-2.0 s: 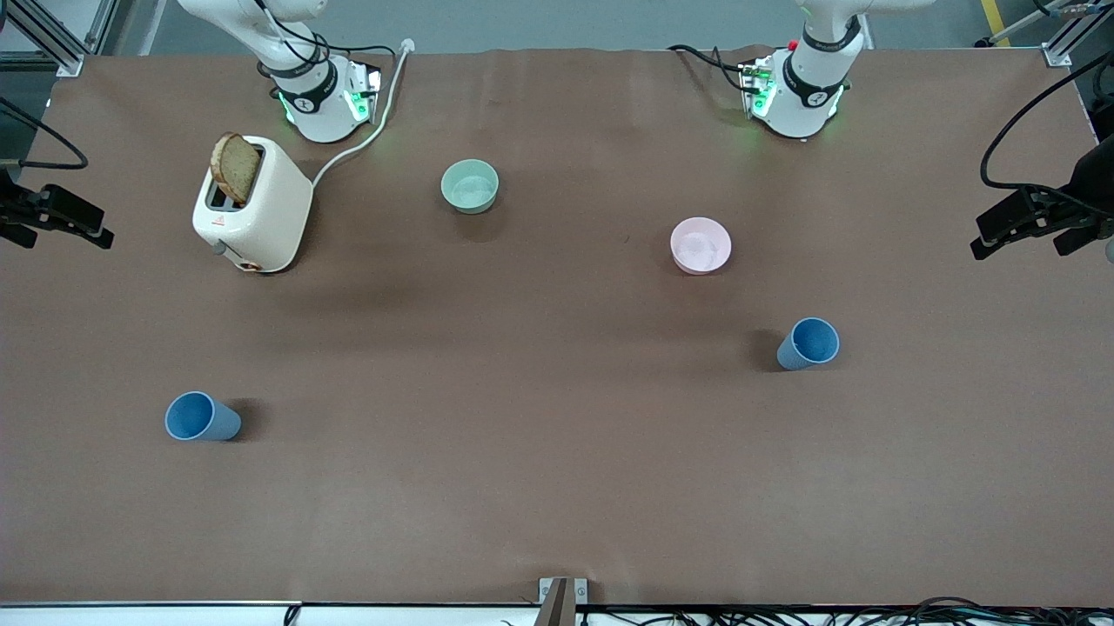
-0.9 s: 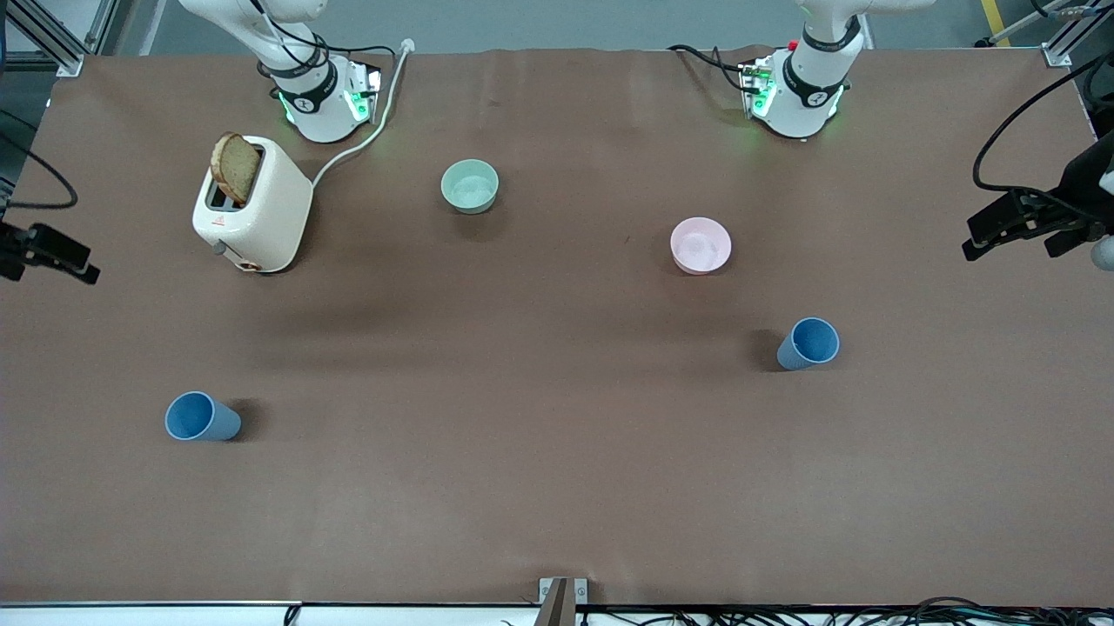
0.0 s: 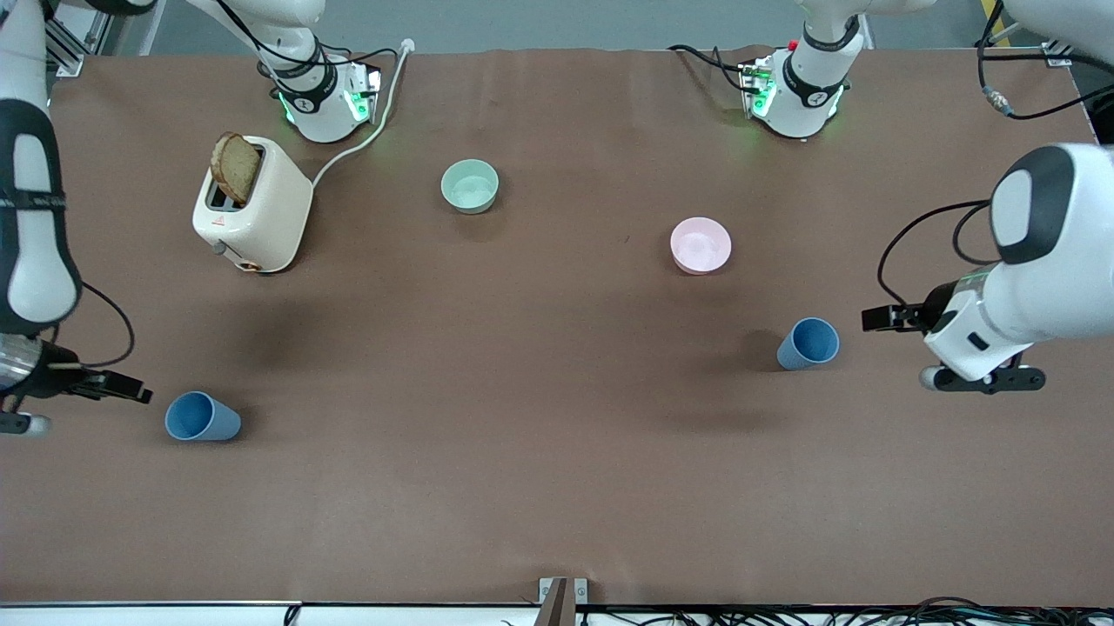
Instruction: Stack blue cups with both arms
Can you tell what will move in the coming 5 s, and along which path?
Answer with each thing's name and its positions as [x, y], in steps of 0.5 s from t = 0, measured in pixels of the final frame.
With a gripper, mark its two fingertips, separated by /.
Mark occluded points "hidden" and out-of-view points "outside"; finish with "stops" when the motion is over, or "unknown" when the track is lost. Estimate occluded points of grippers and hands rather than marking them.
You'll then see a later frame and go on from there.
blue cup: [202, 417] [202, 417] [202, 417] [188, 419] [152, 387] [112, 294] [97, 254] stops
robot's left gripper: [866, 325]/[926, 324] [829, 343]/[880, 342] [812, 340]/[860, 339] [807, 340]/[850, 339] [820, 341]/[833, 341] [837, 349]/[839, 349] [743, 340]/[746, 341] [621, 328]/[623, 329] [569, 303]/[571, 305] [567, 301]/[571, 303] [556, 295]/[580, 312]
robot's right gripper: [101, 395]/[147, 398] [149, 404]/[185, 409] [177, 412]/[190, 414] [174, 421]/[176, 421] [115, 402]/[117, 402] [75, 298]/[77, 298] [87, 250]/[89, 250] [76, 251]/[79, 251] stops

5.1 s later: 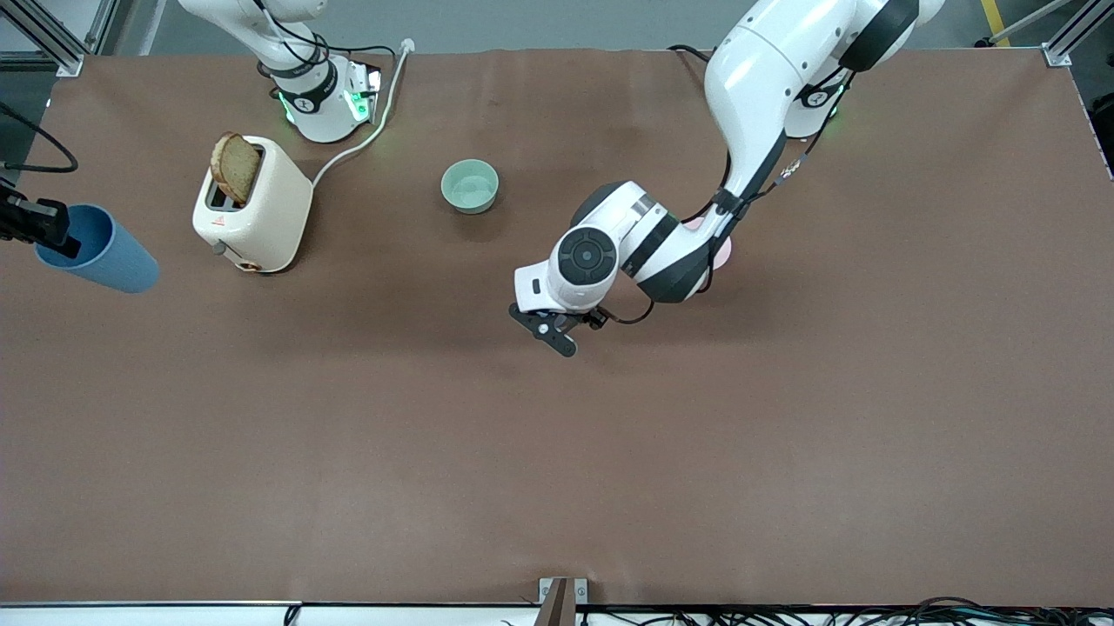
blue cup: [97, 249] [222, 247] [400, 252] [514, 269] [550, 276] [553, 286] [550, 296] stops
robot's left gripper: [553, 294]/[581, 315] [585, 300]/[633, 329] [777, 364]/[843, 380] [904, 374]/[975, 377] [942, 361]/[1013, 360] [1024, 322]/[1101, 313] [1026, 279]/[1100, 269] [1006, 275]/[1076, 267] [1005, 273]/[1074, 265] [997, 273]/[1066, 266] [987, 266]/[1057, 260]
robot's right gripper: [72, 250]/[75, 250] [166, 250]/[169, 250] [388, 248]/[390, 248] [490, 272]/[492, 272] [527, 269]/[529, 269] [528, 278]/[530, 278] [514, 280]/[539, 281] [423, 291]/[478, 297] [170, 292]/[230, 303] [21, 249]/[88, 258] [19, 207]/[89, 213]

